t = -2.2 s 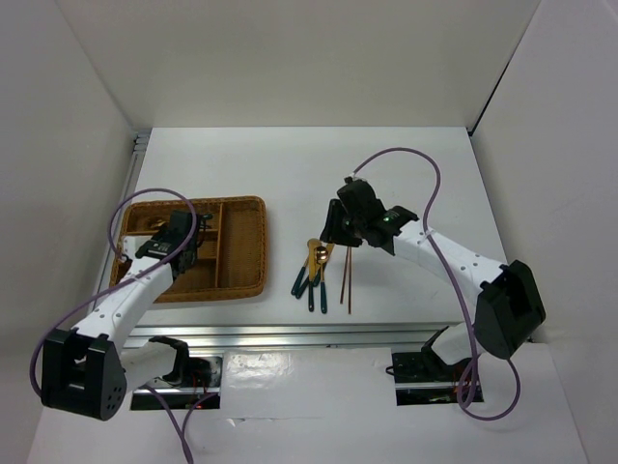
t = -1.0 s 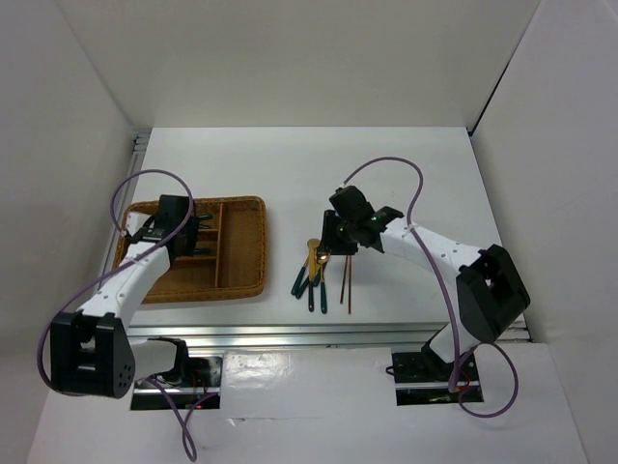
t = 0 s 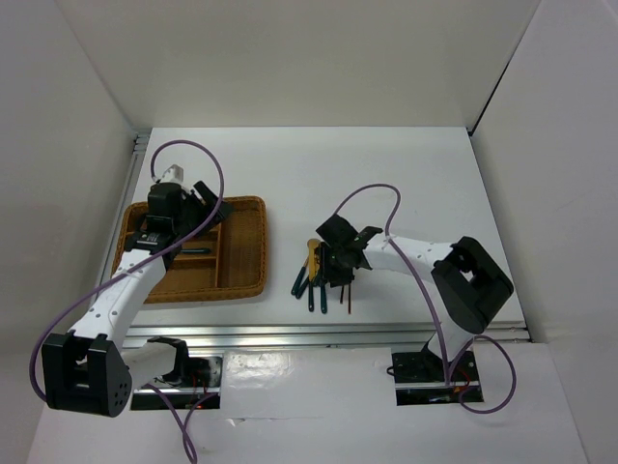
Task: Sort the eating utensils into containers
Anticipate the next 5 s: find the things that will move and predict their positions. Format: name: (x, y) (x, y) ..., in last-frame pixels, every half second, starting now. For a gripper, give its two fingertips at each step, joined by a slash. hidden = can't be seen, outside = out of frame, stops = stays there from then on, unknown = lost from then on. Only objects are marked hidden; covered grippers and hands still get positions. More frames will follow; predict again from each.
gold spoon with green handle: (323, 279) (323, 279) (321, 269) (318, 252) (314, 242) (311, 237) (277, 231) (210, 224) (174, 241) (177, 244) (180, 248)
robot's left gripper: (215, 219)/(232, 207) (211, 222)/(230, 211) (234, 234)/(247, 229) (281, 260)/(291, 260) (305, 268)/(314, 269) (315, 263)/(317, 263) (301, 251)/(304, 250) (242, 224)/(244, 221) (196, 249)/(198, 244) (196, 250)/(197, 244) (196, 250)/(197, 235)
robot's right gripper: (320, 284)/(330, 285) (320, 287)/(327, 288) (324, 286)/(327, 286) (315, 252)/(319, 252) (311, 246)/(314, 246) (309, 242)/(313, 243) (308, 237)/(323, 239) (316, 235)/(334, 239) (318, 243)/(337, 246) (321, 249)/(339, 252) (320, 254)/(339, 256)

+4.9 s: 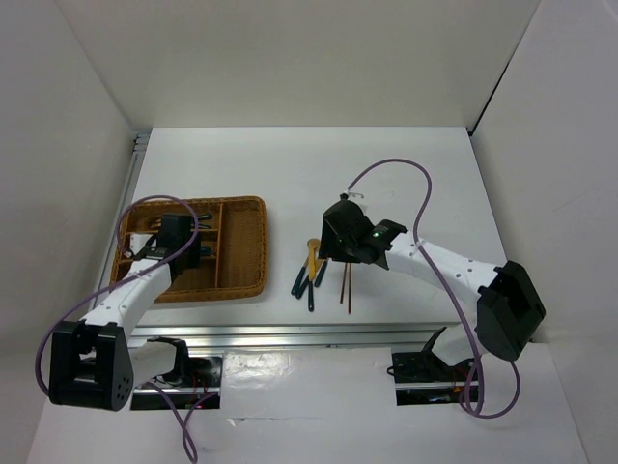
gold knife with green handle: (326, 259) (326, 259) (326, 259) (326, 259) (325, 257) (320, 245) (312, 225) (306, 214) (304, 213) (301, 213) (269, 217)
robot's left gripper: (196, 253)/(197, 238) (212, 227)/(219, 214) (229, 226)/(241, 220) (229, 229)/(242, 224) (230, 232)/(242, 227) (238, 233)/(250, 229) (264, 238)/(273, 237) (286, 247)/(295, 247) (298, 244)/(307, 243) (305, 241)/(308, 240) (291, 235)/(294, 234)
robot's right gripper: (320, 253)/(339, 255) (315, 260)/(331, 261) (312, 266)/(324, 267) (317, 269)/(327, 270) (320, 269)/(327, 269) (322, 267)/(325, 268) (309, 230)/(312, 231) (303, 225)/(306, 225) (301, 229)/(305, 230) (301, 230)/(304, 230) (294, 223)/(307, 225)

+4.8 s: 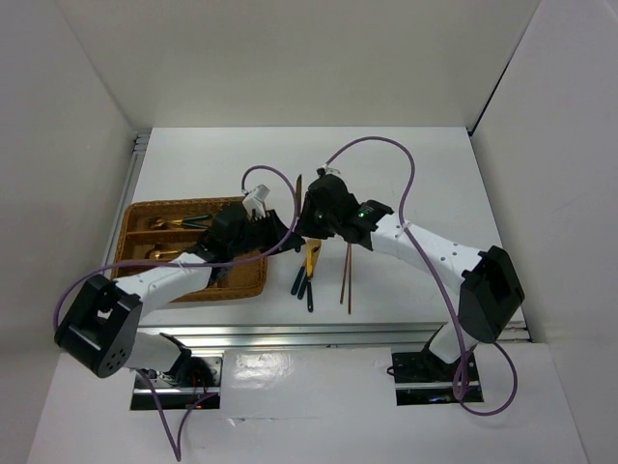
gold knife with green handle: (298, 213) (224, 224) (176, 266) (178, 273) (181, 275) (181, 275) (181, 275) (181, 275) (181, 275) hidden hidden
gold knife with green handle: (310, 277) (310, 277) (310, 277) (310, 277) (310, 277) (310, 277) (310, 277) (311, 277) (314, 270) (311, 246) (306, 239)
robot's left gripper: (300, 240)/(303, 239) (240, 243)/(243, 240) (194, 273)/(195, 268) (189, 280)/(191, 269) (192, 267)/(199, 249) (214, 235)/(229, 224) (212, 234)/(228, 225) (211, 235)/(228, 225) (250, 245)/(266, 241) (283, 267)/(292, 266) (305, 270)/(310, 270)
robot's right gripper: (297, 229)/(303, 229) (304, 211)/(321, 213) (311, 229)/(328, 229) (309, 245)/(324, 244) (308, 250)/(321, 249) (311, 271)/(321, 271) (307, 285)/(316, 284) (310, 288)/(312, 288) (315, 279)/(318, 279) (312, 251)/(315, 251) (303, 248)/(306, 249)

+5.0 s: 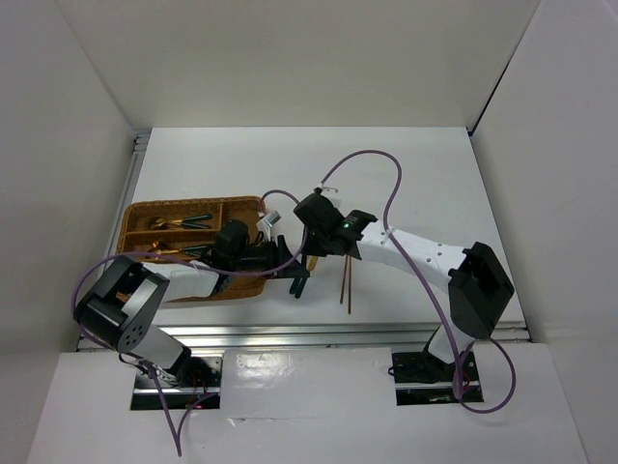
gold knife with green handle: (306, 239) (304, 235) (292, 225) (223, 238) (174, 263) (179, 279) stops
gold knife with green handle: (309, 269) (309, 269) (309, 269) (309, 269) (309, 269) (309, 269) (309, 269) (309, 269) (309, 267) (307, 261) (304, 246)
robot's left gripper: (303, 274)/(309, 273) (309, 265)/(311, 265) (299, 256)/(302, 255) (247, 237)/(250, 235) (198, 270)/(199, 265) (192, 279)/(194, 266) (213, 252)/(220, 244) (222, 240)/(230, 234) (217, 236)/(226, 230) (220, 235)/(232, 228) (268, 257)/(278, 254)
robot's right gripper: (304, 248)/(307, 249) (303, 247)/(306, 247) (300, 226)/(315, 228) (315, 227)/(332, 230) (315, 242)/(331, 243) (309, 247)/(322, 248) (307, 261)/(319, 261) (307, 270)/(316, 271) (303, 269)/(312, 269) (308, 268)/(309, 268) (305, 248)/(307, 248)

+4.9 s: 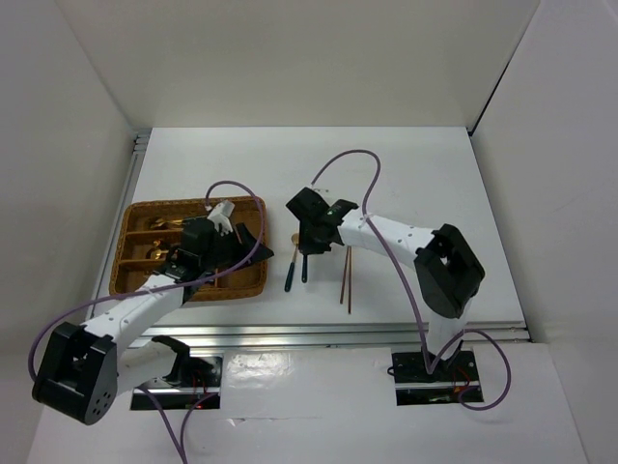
gold knife with green handle: (305, 248) (300, 237) (297, 231) (282, 218) (193, 225) (176, 274) (178, 281) stops
gold spoon with green handle: (294, 262) (294, 262) (294, 262) (294, 262) (294, 262) (294, 262) (294, 262) (294, 262) (294, 262) (298, 261) (300, 246)
robot's left gripper: (263, 255)/(273, 252) (286, 268)/(296, 267) (299, 261)/(301, 261) (289, 246)/(292, 245) (219, 243)/(221, 239) (198, 283)/(199, 278) (193, 286)/(198, 260) (191, 259)/(201, 236) (195, 257)/(210, 235) (231, 240)/(247, 228) (265, 254)/(278, 251)
robot's right gripper: (306, 251)/(307, 251) (301, 242)/(303, 242) (296, 237)/(297, 237) (293, 226)/(310, 227) (307, 223)/(323, 226) (300, 238)/(314, 239) (297, 250)/(311, 250) (291, 257)/(305, 257) (291, 258)/(301, 258) (297, 258)/(297, 258) (302, 239)/(302, 239)

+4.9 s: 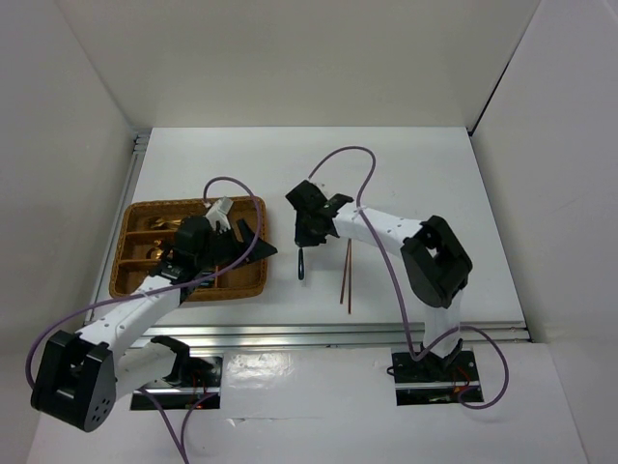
gold spoon with green handle: (300, 247) (299, 236) (296, 232) (289, 225) (266, 213) (217, 206) (173, 209) (173, 217) (178, 222) stops
robot's left gripper: (263, 253)/(276, 249) (283, 267)/(295, 264) (294, 255)/(303, 254) (296, 252)/(299, 251) (275, 236)/(278, 234) (222, 209)/(225, 204) (195, 218)/(196, 212) (191, 215)/(191, 209) (193, 223)/(192, 203) (195, 209)/(198, 190) (195, 199)/(202, 184)
robot's right gripper: (301, 244)/(302, 244) (299, 232)/(299, 232) (293, 225)/(293, 225) (290, 225)/(294, 226) (296, 211)/(315, 214) (310, 213)/(331, 217) (320, 227)/(342, 231) (337, 240)/(359, 245) (337, 243)/(358, 248) (340, 260)/(357, 262) (337, 263)/(348, 265)

